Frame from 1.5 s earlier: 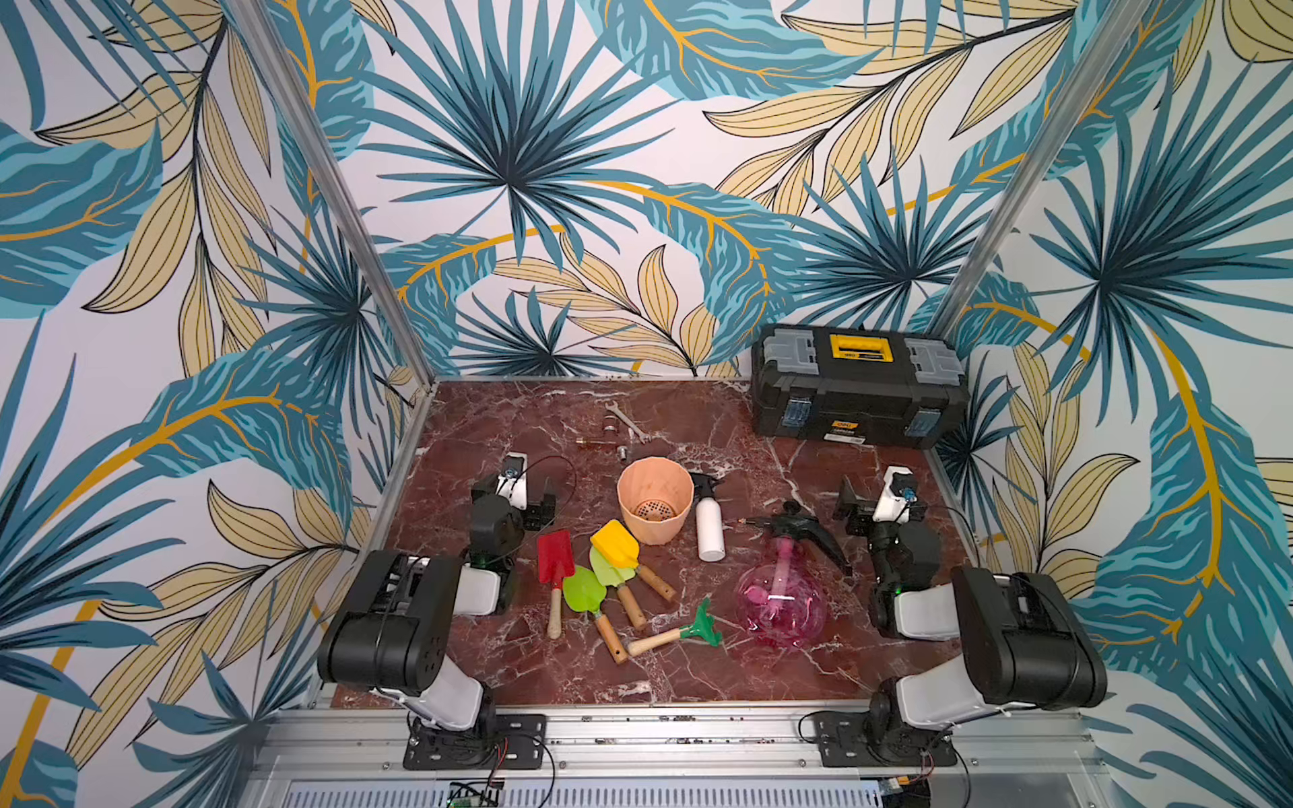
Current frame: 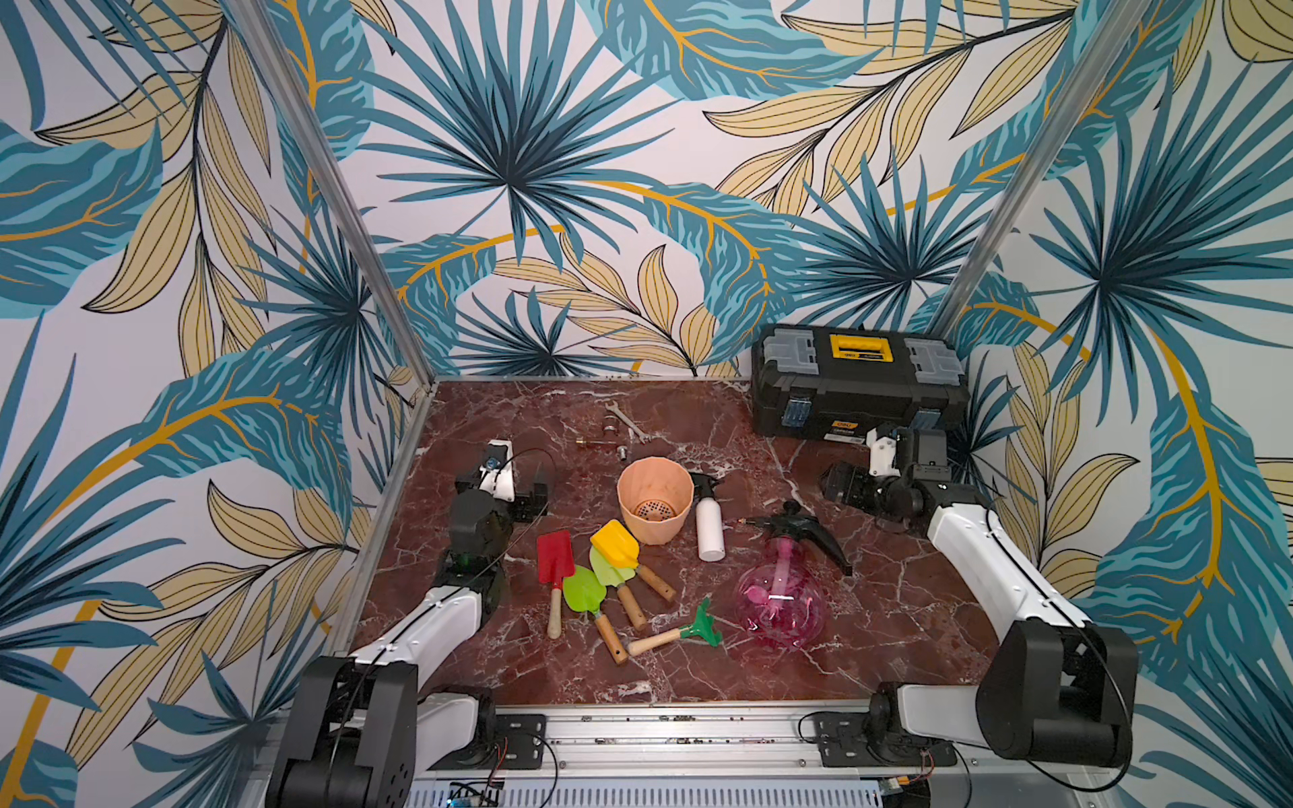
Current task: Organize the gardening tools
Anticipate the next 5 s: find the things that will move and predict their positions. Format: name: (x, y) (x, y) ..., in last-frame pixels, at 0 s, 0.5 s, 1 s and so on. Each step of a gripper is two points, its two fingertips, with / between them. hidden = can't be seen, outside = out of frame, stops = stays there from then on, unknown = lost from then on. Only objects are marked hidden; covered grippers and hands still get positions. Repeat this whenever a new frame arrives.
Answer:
pink spray bottle: (784, 588) (784, 589) (784, 590) (764, 572) (774, 554) (759, 533) (732, 526) (710, 536) (706, 538) (702, 534) (691, 539)
left gripper: (546, 509)/(546, 485) (547, 506)/(546, 482) (549, 503)/(547, 479) (550, 501)/(547, 476) (550, 494)/(546, 466) (580, 462)/(583, 431) (640, 459)/(650, 427) (714, 468)/(718, 437) (727, 463)/(729, 439) (727, 458)/(728, 440) (733, 465)/(735, 450)
right gripper: (822, 495)/(826, 469) (810, 516)/(810, 488) (798, 537)/(794, 507) (793, 526)/(793, 510) (810, 500)/(810, 486) (796, 467)/(794, 452) (766, 453)/(764, 439) (741, 461)/(741, 447) (737, 465)/(737, 448) (737, 468)/(737, 443) (735, 501)/(741, 454)

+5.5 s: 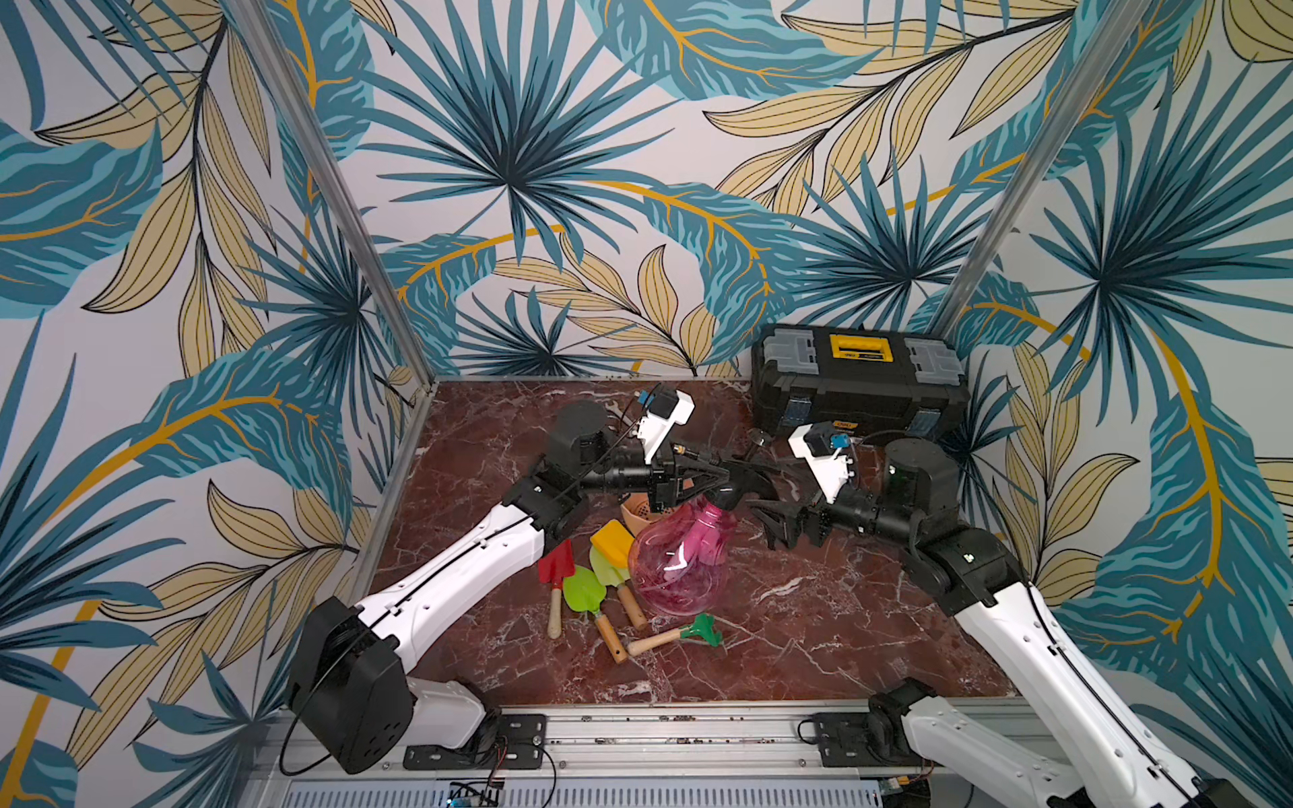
pink spray bottle: (687, 547) (683, 551) (710, 539) (742, 525) (778, 512) (822, 508) (838, 514) stops
left gripper: (729, 483)/(731, 469) (719, 497)/(723, 477) (694, 501)/(706, 469) (666, 499)/(685, 462) (641, 497)/(664, 456) (626, 497)/(646, 453) (623, 499)/(643, 455) (617, 501)/(638, 457) (614, 504)/(633, 457) stops
right gripper: (741, 507)/(758, 473) (735, 511)/(747, 485) (754, 499)/(761, 478) (779, 488)/(782, 468) (807, 478)/(808, 460) (845, 476)/(850, 460) (855, 482)/(866, 468) (849, 485)/(870, 467) (830, 481)/(843, 449) (754, 490)/(758, 458) (705, 512)/(707, 482)

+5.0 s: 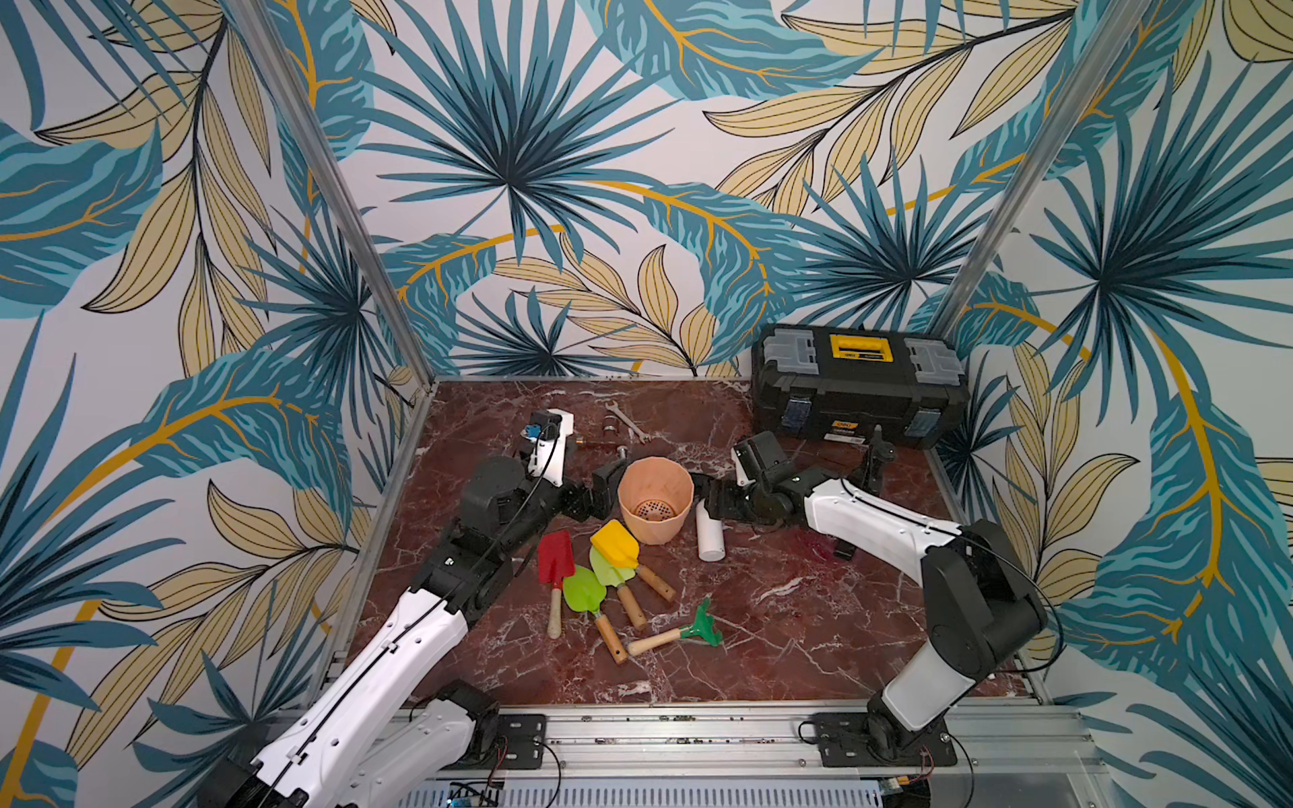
white spray bottle: (709, 519) (711, 519) (727, 513) (750, 479) (732, 496) (728, 501) (729, 499) (745, 488) (763, 500) (768, 525) hidden
left gripper: (610, 509)/(626, 463) (610, 509)/(626, 463) (610, 509)/(626, 463) (632, 483)/(655, 442) (682, 483)/(700, 446) (694, 475)/(709, 445) (701, 460)/(707, 446) (725, 460)/(729, 448) (761, 482)/(759, 470) (781, 513)/(775, 502) (779, 510)/(769, 497)
right gripper: (705, 511)/(707, 481) (699, 519)/(703, 497) (715, 517)/(719, 499) (737, 493)/(739, 473) (722, 512)/(726, 493) (717, 515)/(722, 497) (717, 517)/(721, 497) (763, 498)/(767, 467) (804, 483)/(813, 446) (827, 484)/(836, 446) (827, 491)/(837, 453)

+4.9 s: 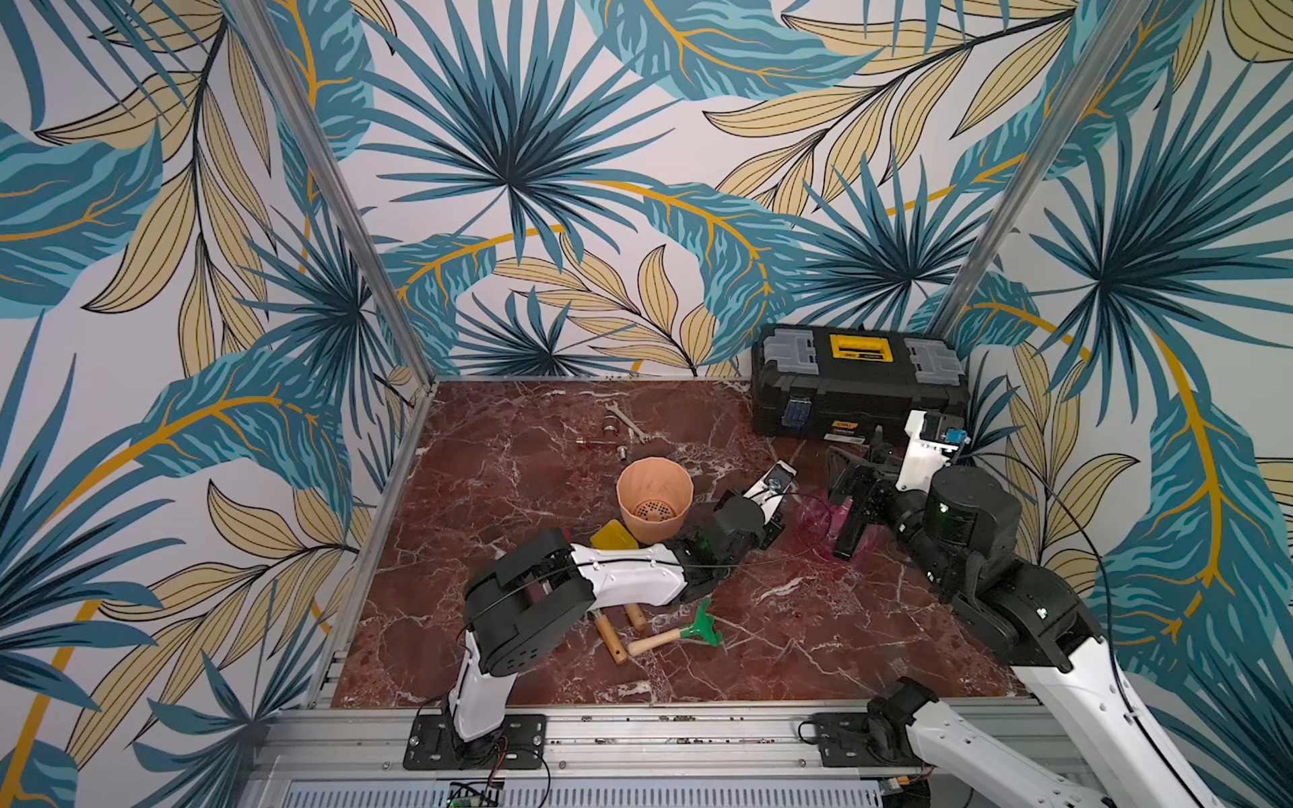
yellow shovel: (628, 555) (628, 555) (628, 555) (628, 555) (628, 555) (628, 555) (628, 555) (634, 553) (640, 522) (649, 499) (653, 492)
left gripper: (780, 509)/(772, 499) (776, 516)/(749, 483) (777, 511)/(744, 473) (749, 477)/(722, 450) (661, 472)/(657, 435) (621, 487)/(623, 447) (606, 501)/(608, 461) (604, 503)/(604, 463) (598, 498)/(600, 458) (615, 494)/(618, 457) (628, 492)/(631, 457)
right gripper: (828, 491)/(838, 452) (821, 493)/(831, 454) (809, 499)/(817, 461) (766, 509)/(774, 472) (714, 537)/(722, 513) (668, 584)/(674, 557) (653, 592)/(663, 570) (659, 588)/(667, 576) (671, 568)/(679, 559) (673, 552)/(683, 545) (670, 545)/(680, 539)

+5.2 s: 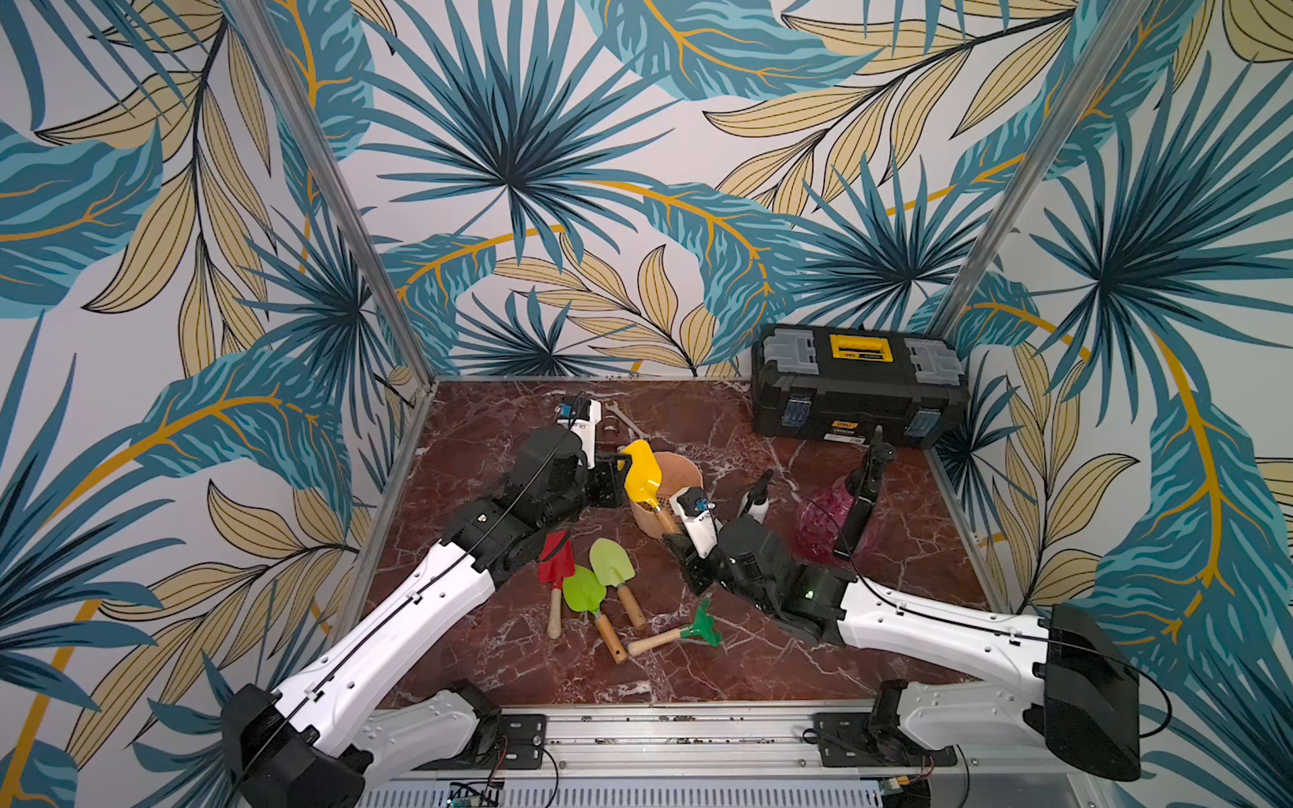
yellow shovel: (653, 491) (656, 480) (663, 459) (680, 461) (686, 476) (679, 467) (681, 487) (675, 486) (663, 467) stops
left gripper: (630, 491)/(632, 457) (630, 467)/(634, 454) (642, 444)/(645, 433) (665, 447)/(666, 437) (676, 461)/(674, 451) (667, 450)/(667, 440) (677, 481)/(673, 471) (681, 492)/(665, 474) (687, 497)/(655, 473) (663, 467)/(624, 440) (606, 481)/(602, 448)
right gripper: (669, 543)/(679, 537) (667, 537)/(683, 529) (663, 527)/(696, 517) (696, 514)/(728, 518) (713, 510)/(745, 507) (711, 513)/(743, 511) (711, 509)/(743, 509) (711, 509)/(743, 509) (711, 509)/(743, 509) (679, 557)/(707, 549) (632, 606)/(653, 588)

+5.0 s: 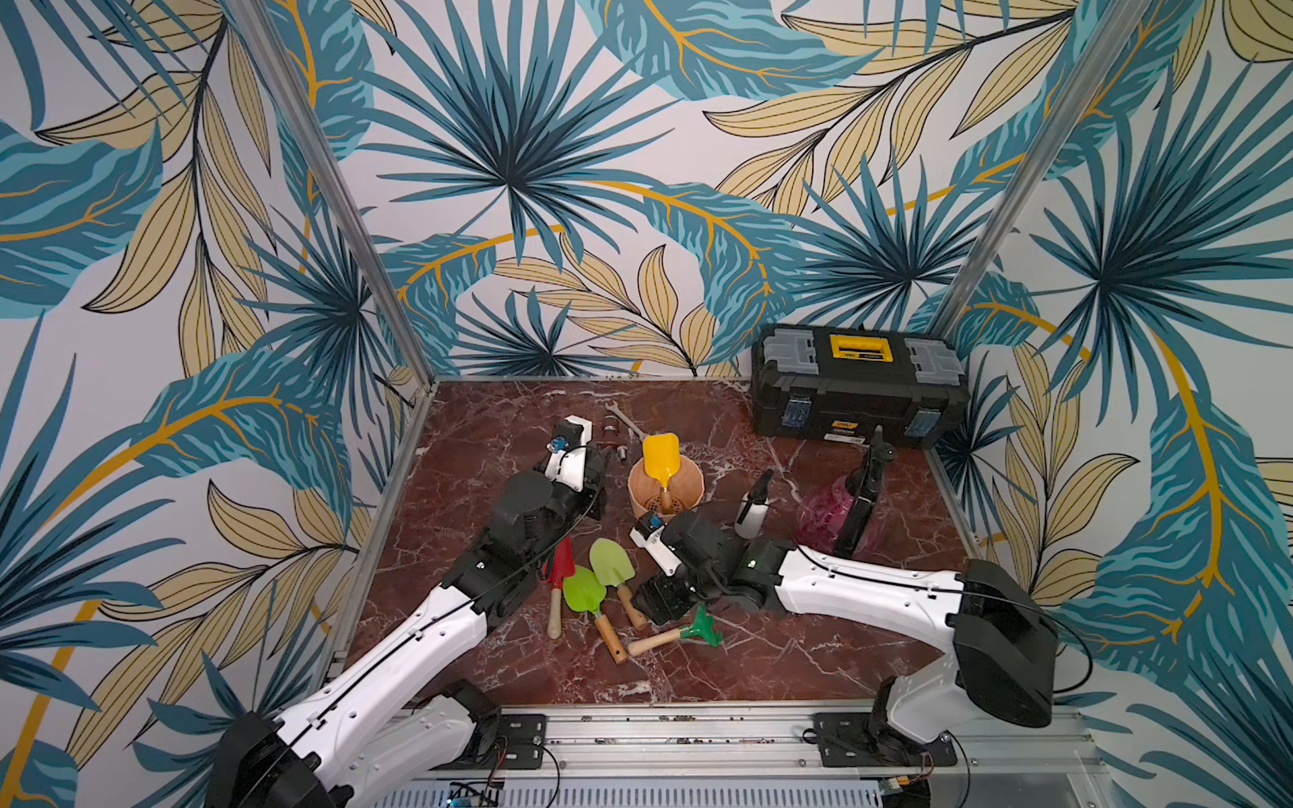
pale green trowel: (616, 578) (616, 578) (619, 567) (620, 541) (648, 503) (653, 487) (654, 476) (660, 462) (671, 454) (680, 465) (683, 473)
left gripper: (606, 481)/(602, 448) (590, 494)/(586, 460) (586, 495)/(582, 460) (586, 492)/(584, 452) (600, 486)/(603, 446) (627, 482)/(633, 453) (635, 467)/(641, 450) (645, 449)/(650, 438) (661, 441)/(663, 431) (674, 455)/(672, 443) (681, 467)/(677, 454)
right gripper: (632, 606)/(653, 588) (626, 611)/(645, 596) (632, 603)/(643, 593) (641, 580)/(651, 572) (665, 553)/(675, 547) (664, 538)/(676, 532) (658, 536)/(682, 527) (674, 530)/(706, 523) (704, 519)/(736, 519) stops

